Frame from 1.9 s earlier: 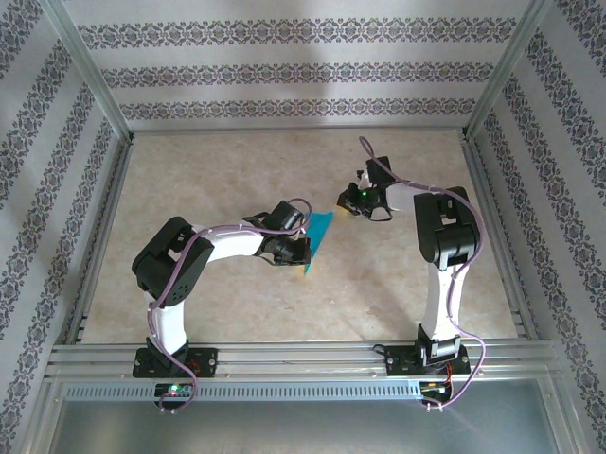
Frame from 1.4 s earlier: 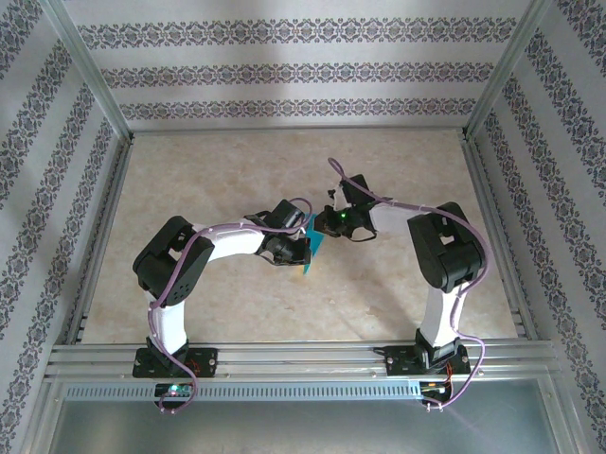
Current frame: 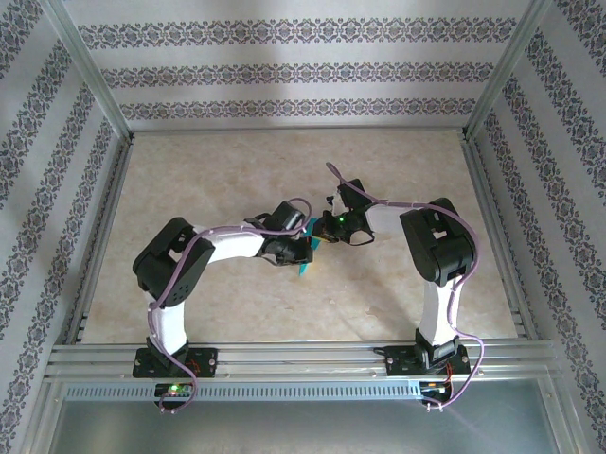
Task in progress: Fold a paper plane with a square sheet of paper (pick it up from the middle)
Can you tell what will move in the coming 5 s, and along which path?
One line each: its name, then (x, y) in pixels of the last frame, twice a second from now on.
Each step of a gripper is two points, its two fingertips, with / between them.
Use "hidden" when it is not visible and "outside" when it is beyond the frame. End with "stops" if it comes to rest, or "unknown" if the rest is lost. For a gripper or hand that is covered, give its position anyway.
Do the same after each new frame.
blue folded paper plane: (312, 237) (313, 238) (313, 239) (313, 239) (313, 239) (313, 239) (314, 239) (285, 209) (269, 224) (285, 239) (286, 240)
robot's left gripper: (311, 261)/(311, 261) (298, 281)/(298, 281) (255, 230)/(272, 224) (222, 229)/(253, 220) (216, 237)/(246, 228) (216, 237)/(246, 228) (217, 237)/(247, 228) (209, 231)/(238, 218) (214, 233)/(238, 218) (254, 230)/(270, 219) (281, 231)/(296, 224)
robot's right gripper: (314, 235)/(315, 236) (313, 235)/(315, 236) (314, 213)/(324, 217) (306, 226)/(327, 227) (308, 232)/(327, 232) (313, 234)/(329, 235) (323, 232)/(323, 232) (299, 202)/(299, 202) (281, 215)/(281, 215) (296, 234)/(296, 234) (297, 235)/(298, 235)

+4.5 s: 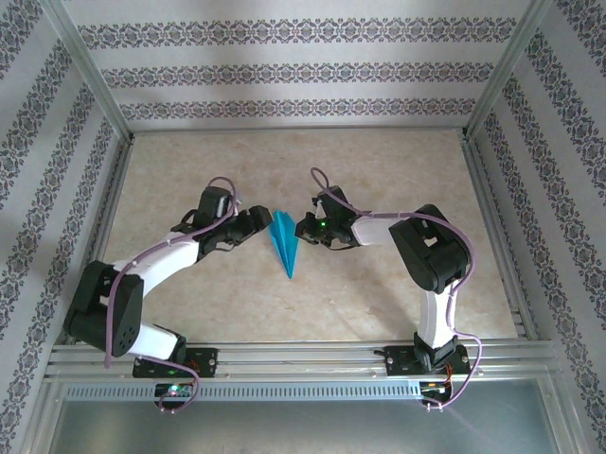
blue folded paper plane: (285, 239) (286, 240) (286, 241) (287, 241) (287, 242) (287, 242) (287, 242) (286, 241) (284, 236) (288, 211) (292, 195)
robot's left gripper: (255, 230)/(271, 219) (281, 231)/(296, 224) (275, 241)/(292, 232) (277, 250)/(292, 243) (283, 255)/(300, 250) (281, 257)/(298, 252) (280, 255)/(292, 252) (282, 252)/(287, 251) (283, 246)/(283, 246) (284, 220)/(284, 220) (289, 199)/(289, 199)
robot's right gripper: (296, 234)/(296, 234) (297, 235)/(298, 235) (299, 236)/(299, 237) (300, 238)/(300, 238) (300, 238)/(300, 238) (297, 236)/(299, 237) (297, 236)/(298, 237) (297, 236)/(298, 237) (298, 232)/(304, 236) (327, 206)/(348, 213) (334, 213)/(360, 220)

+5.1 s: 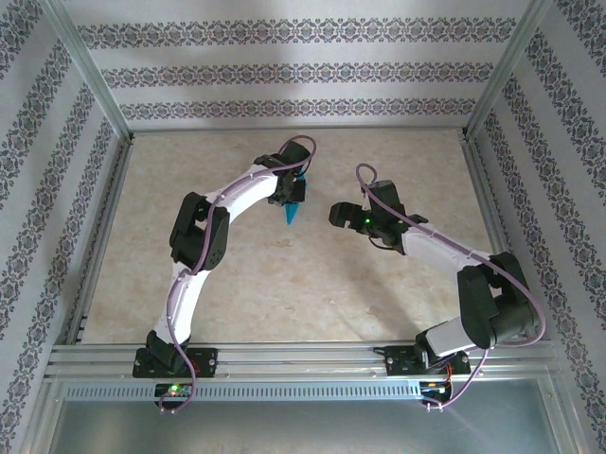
robot's left gripper: (290, 199)/(290, 199) (287, 200)/(289, 200) (285, 202)/(290, 202) (280, 201)/(290, 201) (279, 196)/(290, 195) (279, 194)/(291, 193) (279, 192)/(292, 192) (280, 189)/(293, 188) (270, 161)/(289, 160) (184, 186)/(220, 176) (145, 233)/(179, 220)
robot's right gripper: (334, 214)/(360, 221) (331, 219)/(356, 226) (330, 220)/(355, 227) (330, 219)/(354, 227) (330, 219)/(354, 227) (330, 220)/(354, 228) (329, 220)/(355, 228) (329, 219)/(355, 228) (341, 205)/(367, 215) (387, 172)/(422, 179) (425, 209)/(459, 222)

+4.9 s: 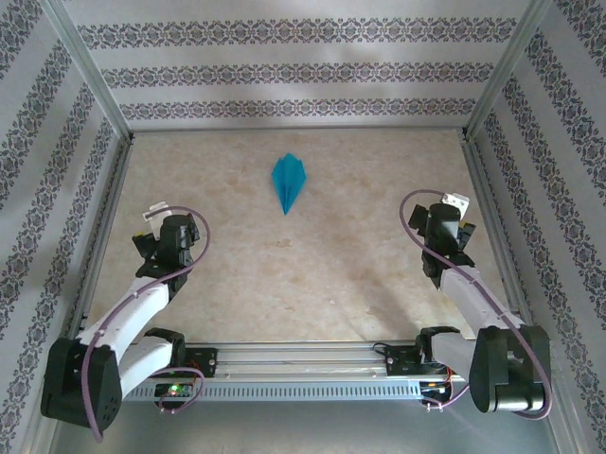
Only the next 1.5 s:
robot's left gripper: (145, 232)/(179, 219) (162, 219)/(196, 213) (174, 218)/(206, 216) (175, 210)/(207, 208)
robot's right gripper: (425, 209)/(458, 222) (399, 202)/(432, 204) (389, 208)/(420, 207) (389, 207)/(421, 207)

